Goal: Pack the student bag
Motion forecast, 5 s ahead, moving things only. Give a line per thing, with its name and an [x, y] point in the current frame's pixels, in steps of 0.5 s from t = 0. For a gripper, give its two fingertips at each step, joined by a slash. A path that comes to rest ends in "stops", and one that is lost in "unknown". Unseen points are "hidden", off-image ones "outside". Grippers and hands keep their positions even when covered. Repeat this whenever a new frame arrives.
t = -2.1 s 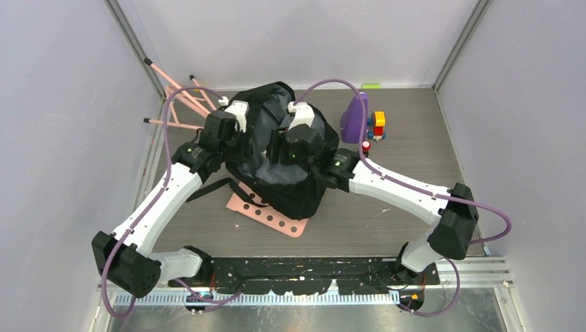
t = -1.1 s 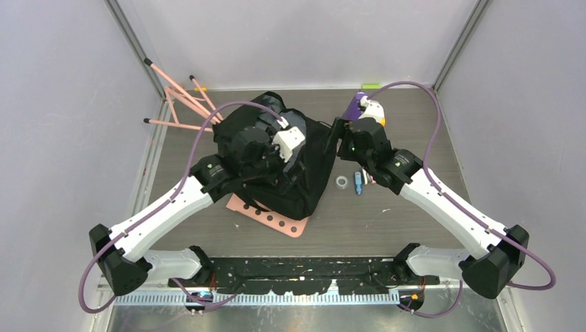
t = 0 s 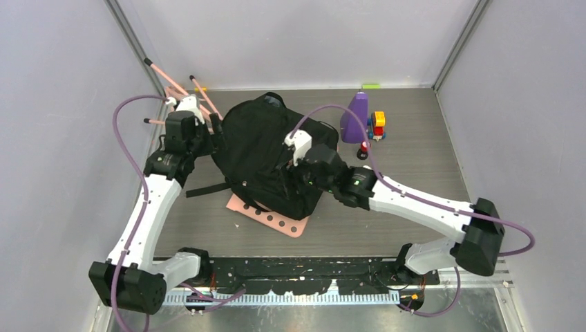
robot's left gripper: [201, 142]/[226, 137] [233, 163]/[255, 172] [255, 171]/[269, 189] [248, 173]/[261, 192] [251, 177]/[251, 177] [245, 169]/[245, 170] [224, 147]/[225, 147] [238, 141]/[239, 141] [241, 142]/[242, 142] [240, 138]/[241, 138] [254, 132]/[255, 132]
robot's right gripper: [277, 183]/[293, 170] [271, 176]/[289, 163] [295, 165]/[317, 156] [300, 165]/[322, 157] [297, 169]/[318, 161] [306, 171]/[307, 171] [317, 165]/[317, 165] [303, 165]/[324, 157] [251, 172]/[264, 157] [247, 165]/[247, 164] [262, 170]/[263, 170]

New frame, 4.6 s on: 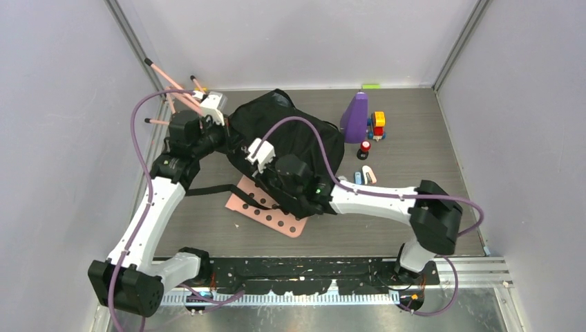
robot's left gripper: [242, 134]/[243, 134] [256, 133]/[257, 133] [233, 130]/[248, 137] [182, 126]/[211, 119] [175, 131]/[204, 121] [172, 132]/[201, 122] [193, 128]/[218, 124] [232, 120]/[255, 124] [234, 136]/[257, 141] [245, 144]/[246, 144] [243, 138]/[243, 138]
robot's right gripper: [252, 168]/[252, 167] [263, 173]/[266, 170] [267, 157]/[287, 143] [248, 130]/[271, 123] [224, 139]/[246, 131] [223, 133]/[245, 124] [248, 134]/[248, 134] [266, 131]/[266, 131] [267, 130]/[267, 130] [270, 131]/[271, 131] [267, 137]/[268, 137]

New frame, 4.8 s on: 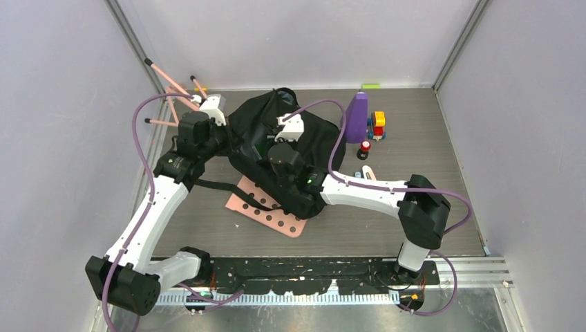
robot's left gripper: [241, 139]/[242, 139] [225, 131]/[246, 132] [226, 161]/[248, 159] [236, 168]/[245, 167] [240, 170]/[241, 170] [240, 171]/[241, 171] [240, 171]/[241, 171] [233, 170]/[243, 171] [215, 171]/[236, 174] [229, 180]/[247, 174] [244, 175]/[246, 174]
robot's right gripper: [273, 135]/[273, 135] [250, 137]/[273, 132] [254, 167]/[269, 157] [254, 175]/[261, 168] [256, 181]/[261, 176] [257, 173]/[260, 169] [253, 178]/[256, 175] [246, 181]/[246, 181] [236, 159]/[236, 159] [251, 161]/[257, 157] [254, 177]/[262, 168]

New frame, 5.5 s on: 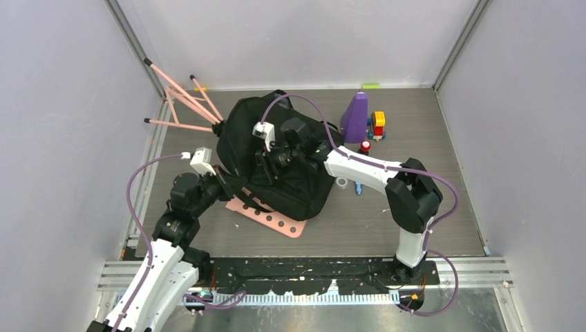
robot's left gripper: [245, 178]/[246, 178] [246, 179]/[247, 180] [246, 179]/[246, 179] [229, 175]/[249, 177] [233, 177]/[249, 180] [243, 178]/[254, 178] [246, 174]/[253, 174] [248, 174]/[249, 174] [243, 182]/[243, 181] [235, 168]/[246, 165] [229, 154]/[240, 151]
robot's right gripper: [251, 184]/[256, 176] [248, 186]/[251, 182] [248, 185]/[249, 185] [252, 180]/[252, 180] [252, 171]/[252, 171] [244, 160]/[244, 160] [235, 157]/[235, 157] [229, 139]/[229, 139] [224, 138]/[224, 138] [236, 120]/[236, 120] [232, 128]/[232, 128]

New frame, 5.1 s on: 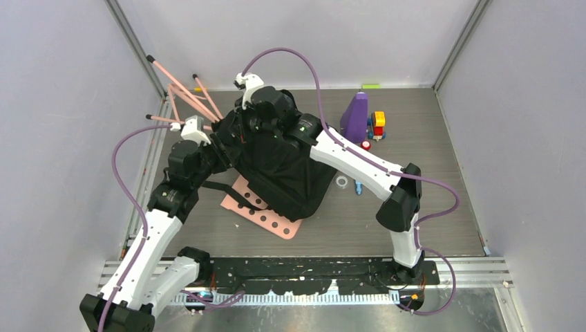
robot's left gripper: [229, 151]/[239, 148] [234, 140]/[237, 139] [235, 145]/[236, 145] [225, 167]/[226, 167] [227, 173]/[228, 173] [230, 174]/[231, 174] [232, 175]/[233, 175] [233, 175]/[234, 175] [214, 183]/[235, 179] [176, 174]/[203, 162] [154, 152]/[177, 134]
robot's right gripper: [232, 128]/[232, 128] [233, 128]/[233, 128] [237, 122]/[237, 122] [250, 84]/[250, 84] [233, 132]/[243, 122] [226, 159]/[228, 144] [227, 163]/[227, 147] [225, 164]/[226, 149] [221, 162]/[224, 145] [221, 159]/[228, 142] [202, 167]/[207, 146]

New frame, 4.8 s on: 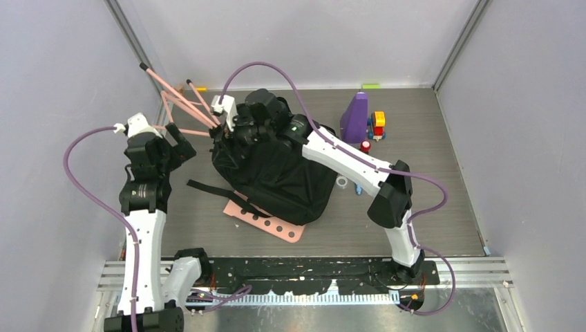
robot's left gripper: [161, 158]/[187, 143] [154, 152]/[176, 135] [155, 152]/[177, 135] [166, 152]/[186, 137] [200, 157]/[218, 151] [216, 162]/[231, 158] [233, 159]/[242, 157] [216, 160]/[235, 156] [225, 167]/[234, 164] stops
robot's right gripper: [213, 165]/[220, 146] [210, 171]/[216, 151] [216, 167]/[224, 146] [226, 150]/[226, 150] [228, 136]/[228, 136] [230, 132]/[231, 131] [226, 121]/[231, 118] [226, 127]/[241, 120] [240, 129]/[253, 127] [229, 134]/[240, 133] [227, 141]/[238, 140]

